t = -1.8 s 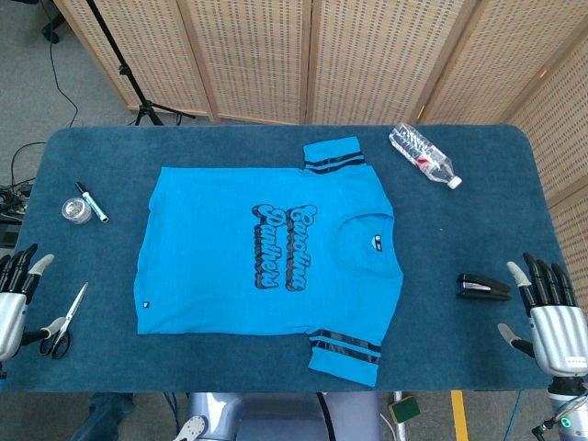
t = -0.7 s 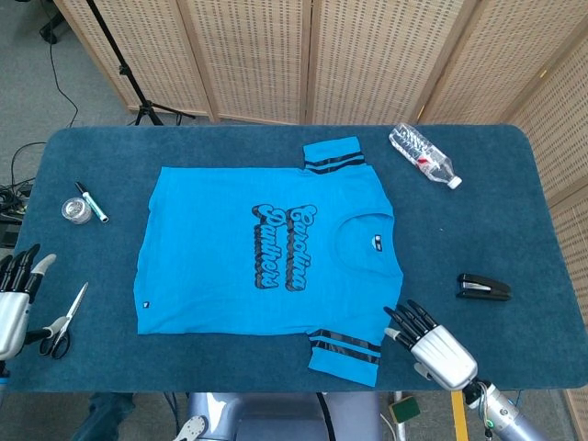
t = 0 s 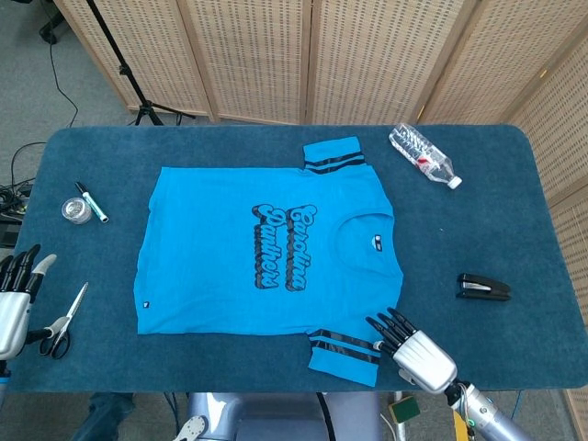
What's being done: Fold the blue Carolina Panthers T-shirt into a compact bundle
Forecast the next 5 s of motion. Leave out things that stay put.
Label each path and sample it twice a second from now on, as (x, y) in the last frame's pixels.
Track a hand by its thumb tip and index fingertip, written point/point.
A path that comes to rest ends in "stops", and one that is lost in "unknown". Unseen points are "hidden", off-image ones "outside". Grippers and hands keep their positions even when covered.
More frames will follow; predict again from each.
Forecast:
left robot hand: (67, 318)/(56, 255) (65, 318)/(54, 255) (64, 318)/(53, 255) (70, 320)/(61, 258) (88, 331)/(88, 270) (116, 349)/(128, 297) (129, 348)/(143, 307) (135, 338)/(146, 306) (143, 336)/(153, 309) (145, 333)/(153, 313) (145, 328)/(150, 319)
right robot hand: (400, 371)/(374, 346) (385, 371)/(363, 350) (377, 369)/(360, 354) (376, 368)/(363, 359) (379, 366)/(366, 359) (382, 361)/(369, 355) (384, 358)/(370, 352) stops

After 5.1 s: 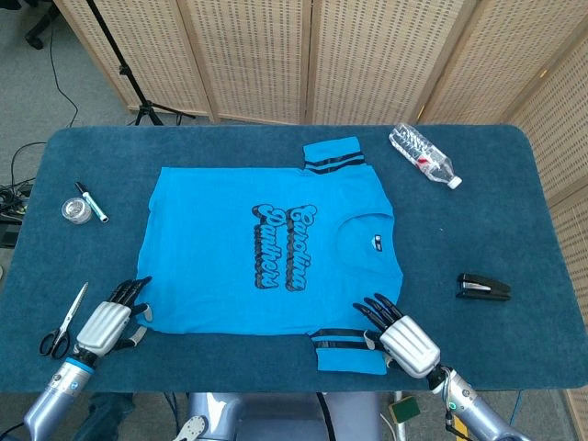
blue Carolina Panthers T-shirt: (274, 255) (274, 255) (274, 266) (275, 283) (276, 297) (277, 304) (277, 307) (278, 303) (277, 285) (277, 263) (275, 258)
left robot hand: (145, 327)/(150, 321) (145, 326)/(149, 322) (137, 341)/(142, 337) (139, 363)/(144, 358) (141, 381)/(146, 377) (142, 393)/(148, 389) (142, 396)/(147, 391) (146, 373)/(152, 367) (148, 327)/(154, 321) (149, 278)/(153, 271) (159, 250)/(163, 243)
right robot hand: (385, 356)/(372, 349) (384, 359)/(371, 353) (386, 386)/(373, 380) (389, 407)/(375, 403) (393, 426)/(379, 421) (397, 436)/(381, 433) (397, 439)/(380, 438) (398, 407)/(381, 403) (399, 345)/(382, 337) (388, 275)/(373, 266) (367, 239)/(357, 226)

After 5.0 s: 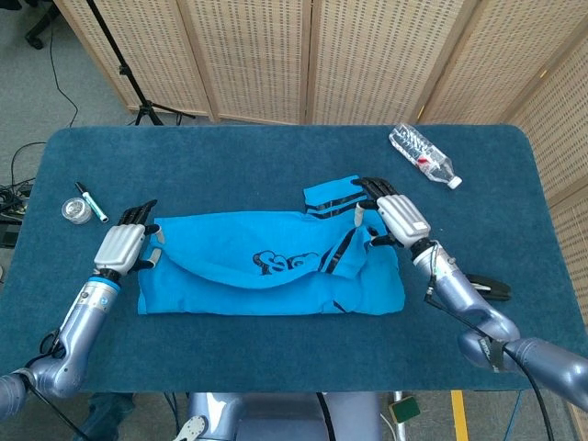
left robot hand: (159, 250)/(163, 243) (158, 240)/(161, 232) (158, 231)/(161, 224) (158, 223)/(156, 192) (154, 221)/(152, 183) (148, 219)/(145, 180) (149, 222)/(146, 184) (146, 225)/(145, 186) (144, 238)/(148, 198) (151, 255)/(160, 216) (152, 277)/(165, 239)
right robot hand: (367, 239)/(357, 226) (363, 211)/(355, 201) (359, 196)/(353, 187) (358, 196)/(353, 186) (360, 194)/(355, 185) (357, 197)/(354, 160) (359, 185)/(362, 135) (359, 178)/(367, 122) (378, 214)/(376, 155) (434, 265)/(435, 201) (473, 300)/(488, 235)

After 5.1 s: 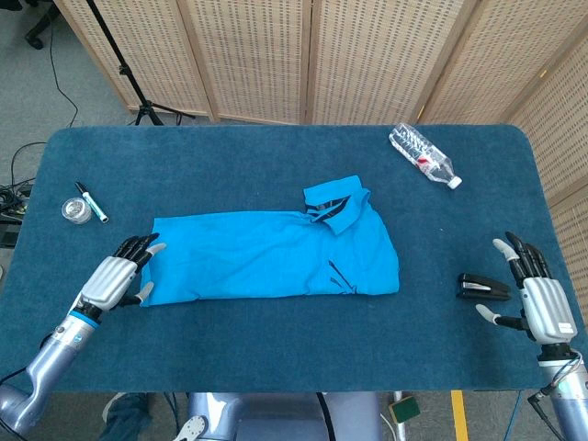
blue Carolina Panthers T-shirt: (273, 250) (273, 250) (273, 250) (273, 250) (273, 250) (273, 250) (273, 250) (272, 250) (266, 252) (239, 257) (205, 262)
left robot hand: (152, 283)/(165, 245) (137, 302)/(151, 264) (143, 320)/(157, 271) (146, 309)/(159, 262) (147, 298)/(160, 256) (150, 293)/(160, 267) (150, 292)/(152, 284) (142, 290)/(144, 282) (132, 291)/(133, 283) (96, 290)/(98, 281) (59, 290)/(59, 281)
right robot hand: (477, 306)/(494, 241) (469, 314)/(484, 248) (469, 314)/(483, 248) (469, 313)/(485, 247) (469, 313)/(484, 247) (468, 314)/(482, 248) (467, 314)/(480, 249) (466, 315)/(478, 251) (464, 316)/(475, 252) stops

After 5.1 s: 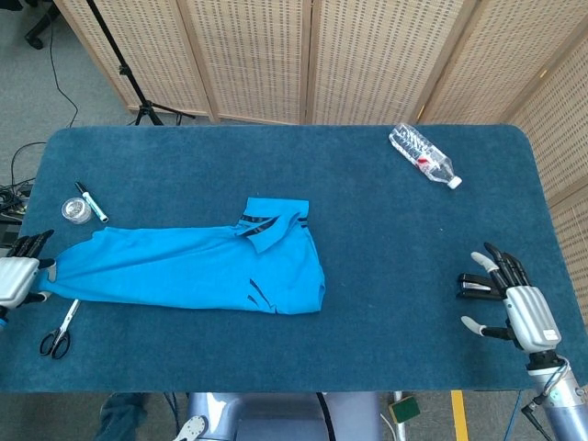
blue Carolina Panthers T-shirt: (198, 263) (189, 266) (214, 265) (242, 263) (246, 264) stops
left robot hand: (51, 290)/(51, 281) (50, 282)/(51, 271) (120, 273)/(124, 262) (225, 281)/(232, 272) (277, 297)/(291, 283) (289, 296)/(320, 254) (281, 272)/(305, 223) (268, 251)/(284, 203) (253, 244)/(262, 210) (247, 244)/(252, 226) (248, 246)/(252, 231)
right robot hand: (461, 318)/(471, 254) (461, 318)/(471, 254) (463, 318)/(474, 253) (464, 318)/(474, 253) (462, 319)/(472, 254) (462, 319)/(473, 253) (464, 317)/(475, 252) (468, 312)/(480, 248) stops

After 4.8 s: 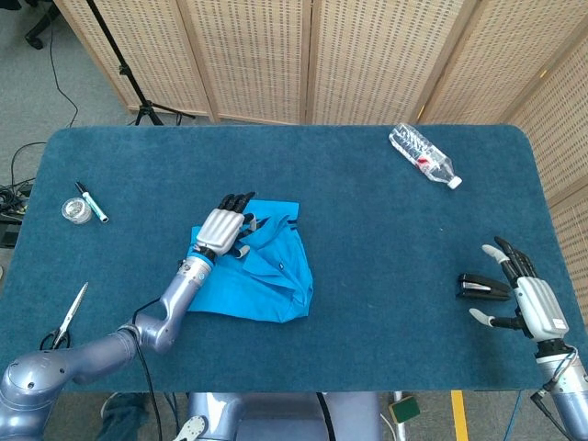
left robot hand: (249, 247)/(254, 230) (246, 243)/(251, 232) (245, 238)/(247, 235) (242, 228)/(245, 226) (241, 217)/(243, 215) (238, 210)/(241, 194) (236, 214)/(239, 173) (234, 246)/(247, 196) (245, 275)/(265, 238) (259, 283)/(277, 259) (263, 283)/(281, 263)

